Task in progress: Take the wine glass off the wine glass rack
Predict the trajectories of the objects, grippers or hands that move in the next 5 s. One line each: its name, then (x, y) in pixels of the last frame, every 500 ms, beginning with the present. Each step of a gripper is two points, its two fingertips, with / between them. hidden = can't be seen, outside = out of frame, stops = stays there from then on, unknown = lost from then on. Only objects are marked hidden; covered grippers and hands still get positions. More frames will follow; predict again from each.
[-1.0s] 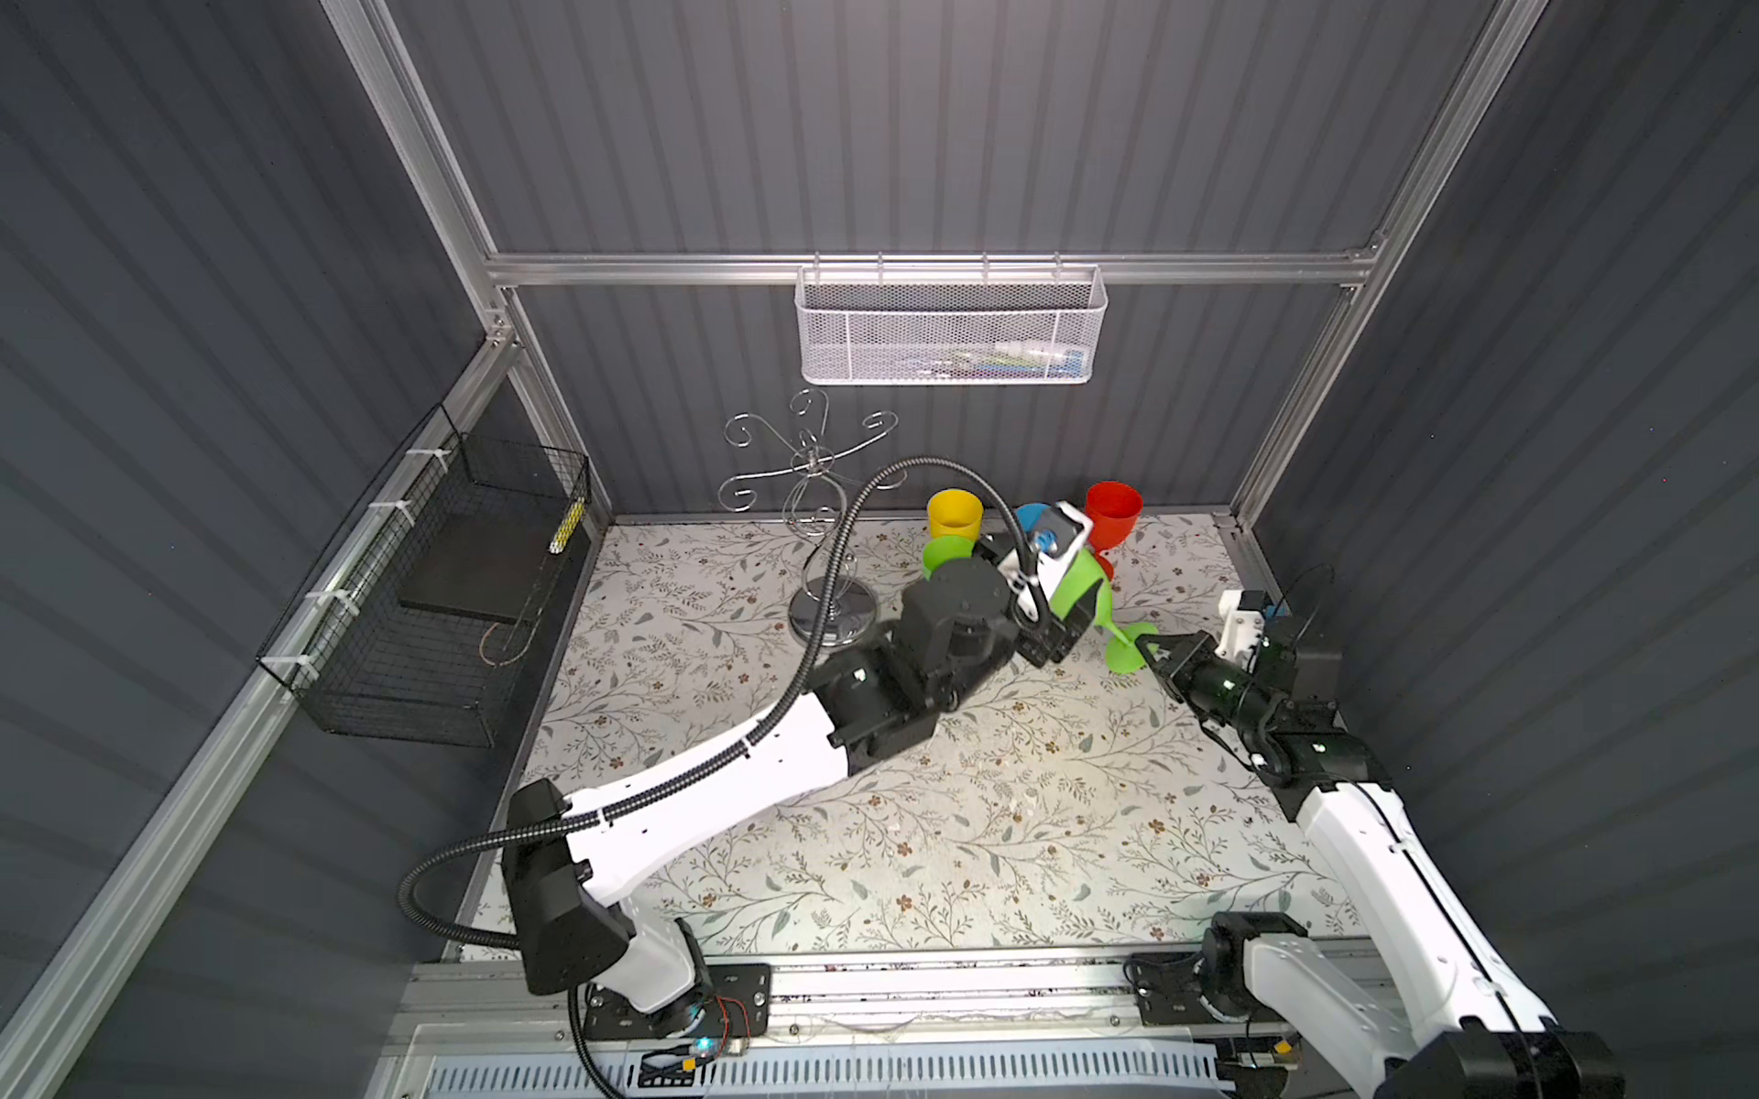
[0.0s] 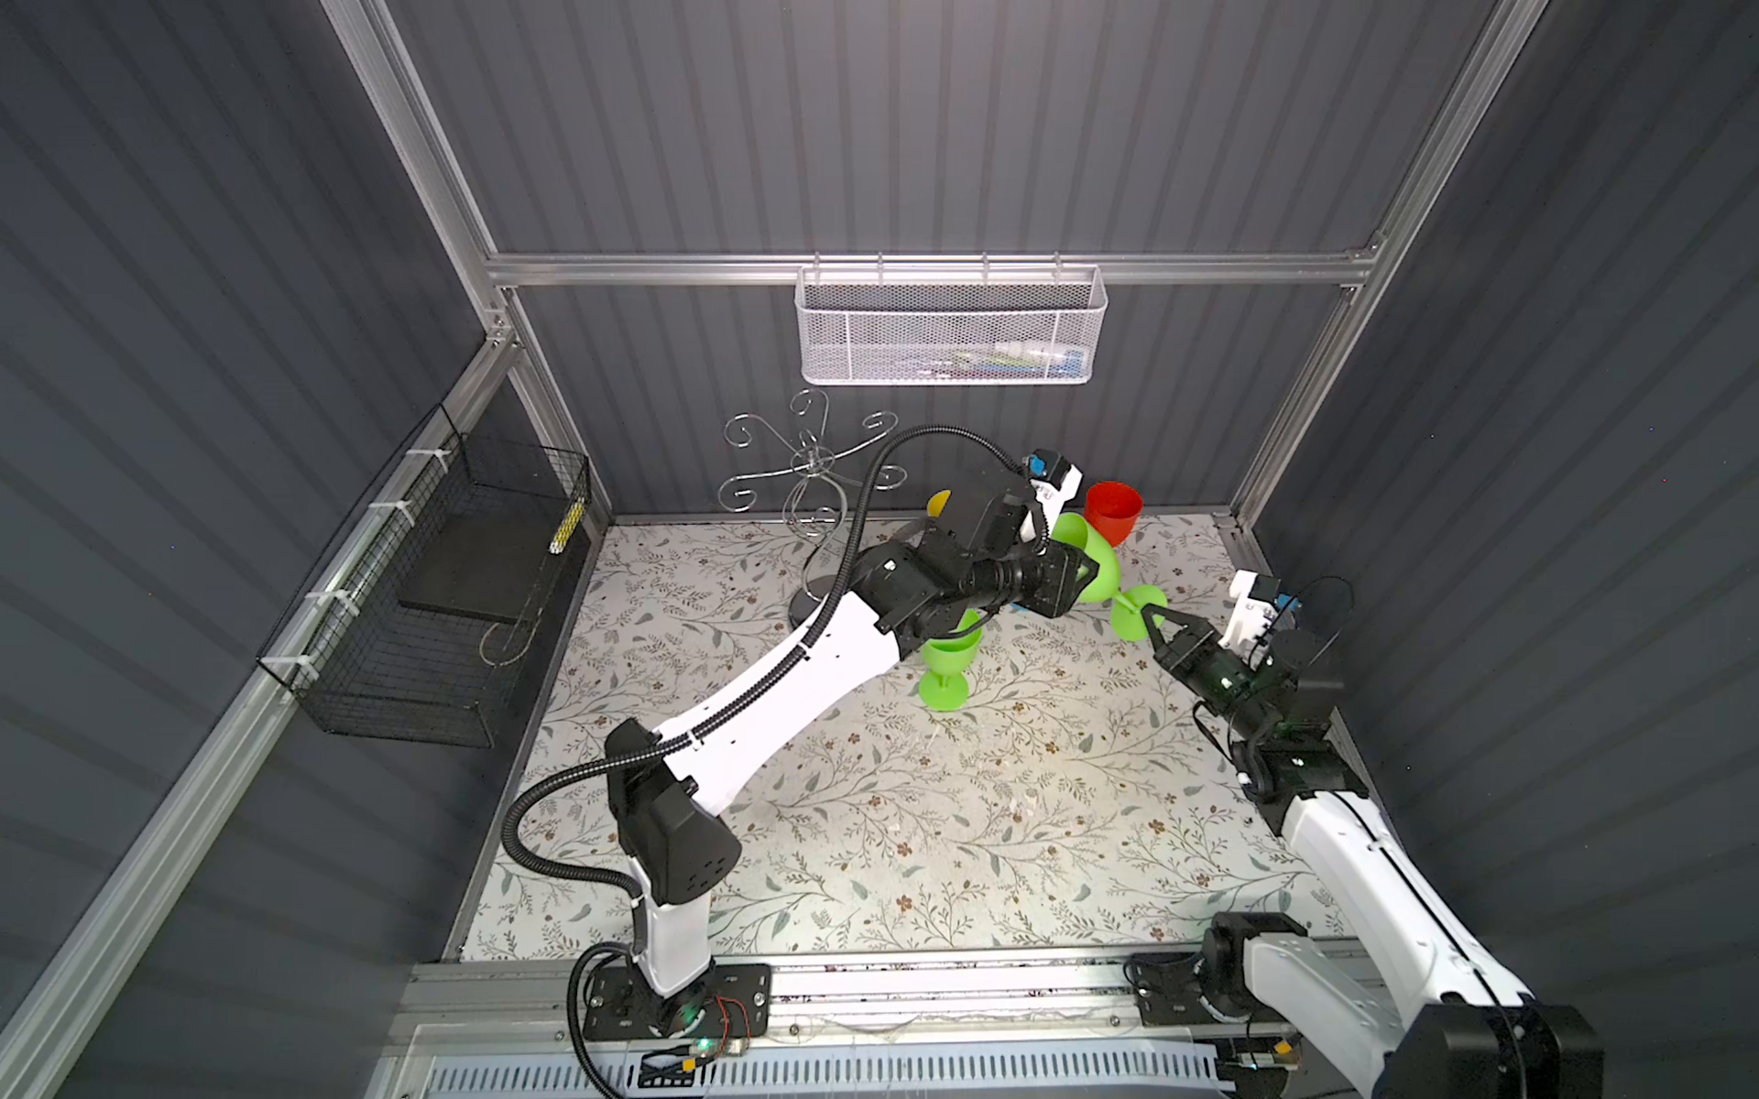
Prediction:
green plastic wine glass: (1102, 571) (1087, 573) (1069, 578) (1039, 599) (1027, 608) stops
robot's left gripper: (1068, 558)/(1097, 569) (1097, 564)/(1098, 565) (1083, 582)/(1083, 582) (1064, 604)/(1065, 604) (1052, 610)/(1052, 611) (1044, 618)/(1049, 621) (1022, 580)/(1069, 608) (999, 510)/(1069, 544) (866, 542)/(950, 576) (762, 650)/(841, 662) (695, 663)/(765, 656)
robot's right gripper: (1146, 608)/(1146, 608) (1141, 610)/(1144, 612) (1149, 604)/(1184, 630) (1158, 607)/(1202, 638) (1152, 610)/(1198, 639) (1155, 611)/(1202, 640) (1156, 609)/(1205, 638) (1173, 606)/(1233, 631) (1180, 622)/(1250, 638) (1165, 639)/(1238, 647) (1148, 650)/(1217, 655)

